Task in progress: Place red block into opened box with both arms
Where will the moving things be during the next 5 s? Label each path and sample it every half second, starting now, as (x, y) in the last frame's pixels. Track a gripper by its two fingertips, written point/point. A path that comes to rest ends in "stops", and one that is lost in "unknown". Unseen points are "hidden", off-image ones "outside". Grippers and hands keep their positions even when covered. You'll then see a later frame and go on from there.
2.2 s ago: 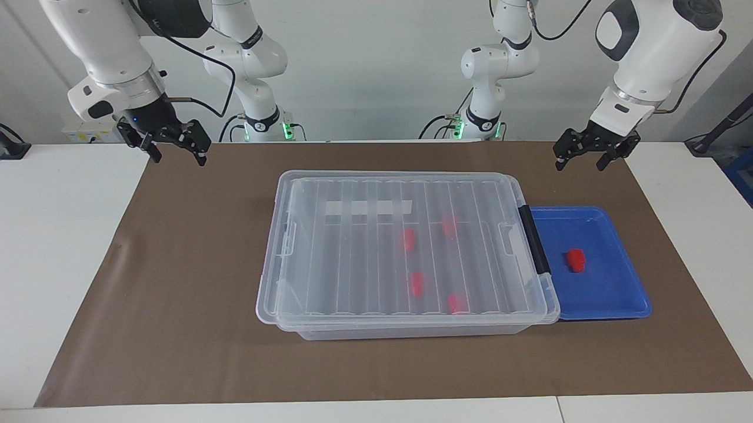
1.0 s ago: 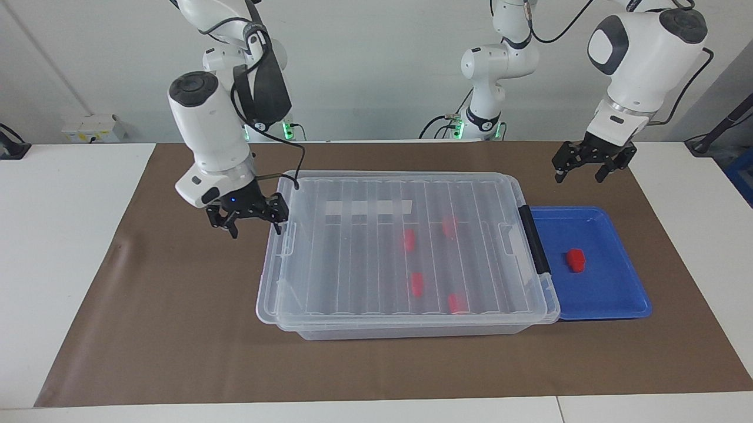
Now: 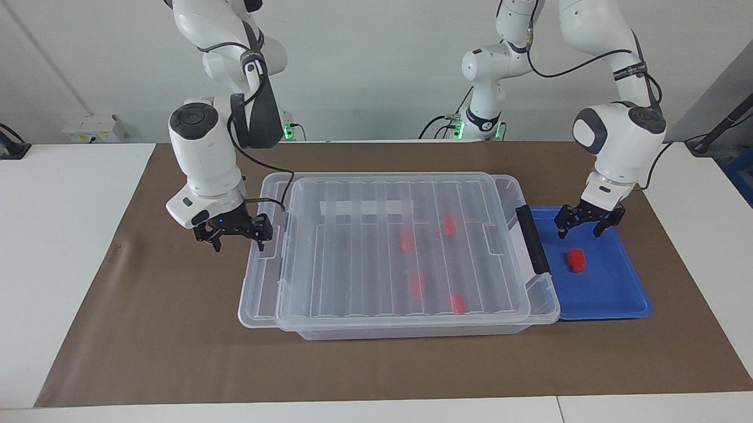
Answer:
clear plastic lid: (381, 244) (357, 244) (336, 244) (324, 244) (314, 244) stops
red block: (575, 260) (575, 260) (575, 260) (579, 256) (585, 229) (535, 226) (494, 239) (474, 260) (469, 272) stops
robot's left gripper: (565, 236)/(597, 234) (560, 254)/(591, 253) (563, 261)/(585, 260) (570, 257)/(582, 257) (577, 225)/(590, 224) (516, 215)/(529, 212) (485, 243)/(497, 240) (464, 260)/(475, 258) (461, 274)/(472, 272) (454, 274)/(480, 268) (460, 255)/(490, 246)
robot's right gripper: (220, 249)/(260, 248) (195, 250)/(235, 251) (169, 245)/(210, 247) (160, 245)/(202, 246) (144, 244)/(187, 246) (141, 231)/(185, 233) (140, 171)/(183, 177) (146, 169)/(187, 175) (146, 169)/(188, 175) (153, 169)/(195, 175) (154, 168)/(196, 173)

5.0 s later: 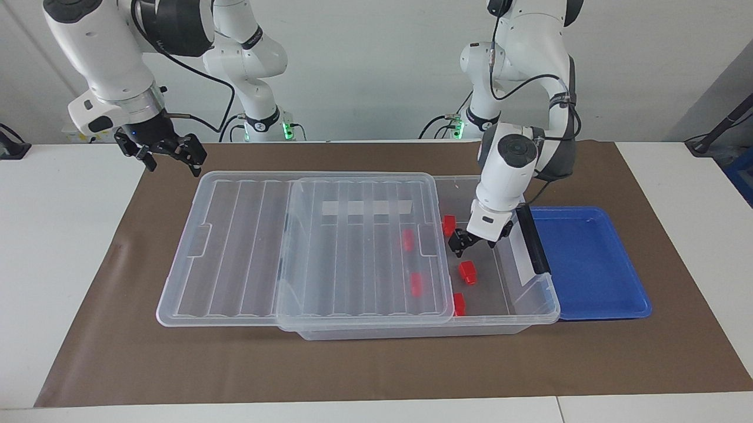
clear plastic lid: (312, 244) (312, 244) (312, 244) (312, 244) (312, 244) (312, 244) (312, 244) (312, 244) (312, 244) (317, 244) (339, 244)
robot's left gripper: (460, 255)/(490, 246) (476, 213)/(509, 203) (518, 193)/(555, 186) (557, 188)/(595, 187) (552, 179)/(591, 178) (543, 175)/(581, 174) stops
robot's right gripper: (154, 168)/(196, 173) (155, 168)/(196, 173) (166, 169)/(207, 172) (163, 169)/(205, 172) (163, 169)/(205, 172) (164, 169)/(205, 172) (167, 170)/(202, 173) (157, 176)/(180, 177) (140, 224)/(141, 224) (168, 266)/(168, 266) (200, 267)/(200, 267)

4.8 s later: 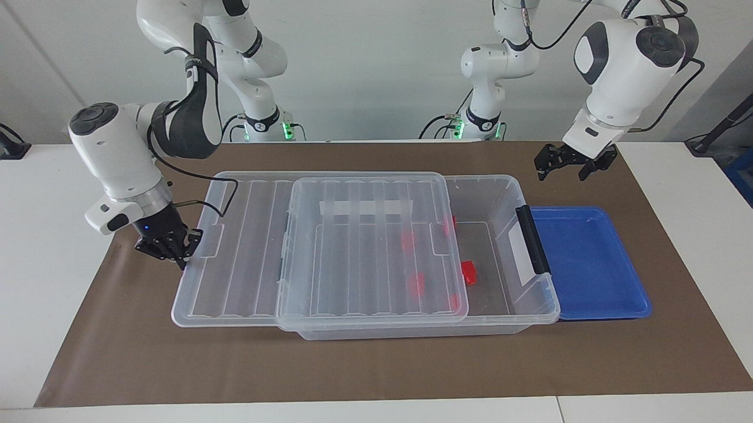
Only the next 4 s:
clear plastic lid: (325, 244) (359, 244) (387, 244) (402, 244) stops
robot's right gripper: (187, 267)/(187, 267) (223, 265)/(224, 265) (252, 261)/(252, 261) (266, 259)/(266, 259) (268, 258)/(268, 258) (271, 258)/(271, 258) (271, 258)/(271, 258) (230, 248)/(249, 245) (171, 193)/(215, 192)

